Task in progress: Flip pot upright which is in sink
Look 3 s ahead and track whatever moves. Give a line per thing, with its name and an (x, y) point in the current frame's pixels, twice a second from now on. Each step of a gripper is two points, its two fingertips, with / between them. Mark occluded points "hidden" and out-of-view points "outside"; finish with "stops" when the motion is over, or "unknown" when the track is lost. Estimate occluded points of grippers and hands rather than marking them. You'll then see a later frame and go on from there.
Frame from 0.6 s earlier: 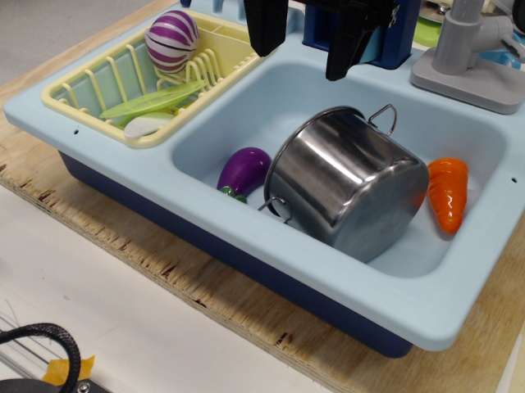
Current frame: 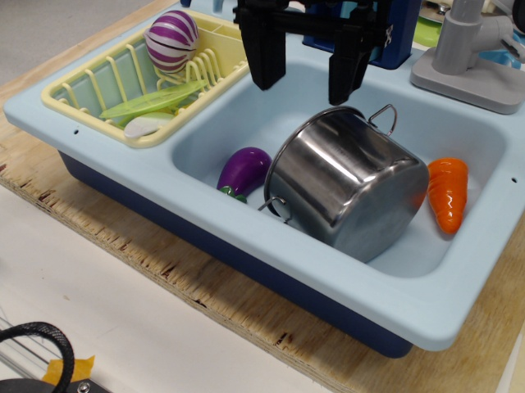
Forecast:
steel pot: (345, 183) (347, 184) (352, 186) (362, 193) (383, 205) (354, 189) (311, 157)
black robot gripper: (267, 85)/(339, 102) (288, 109)/(361, 113) (306, 131)/(380, 128) (333, 152)/(397, 151) (423, 174)/(439, 180) (397, 162)/(412, 168) (361, 156)/(373, 163)

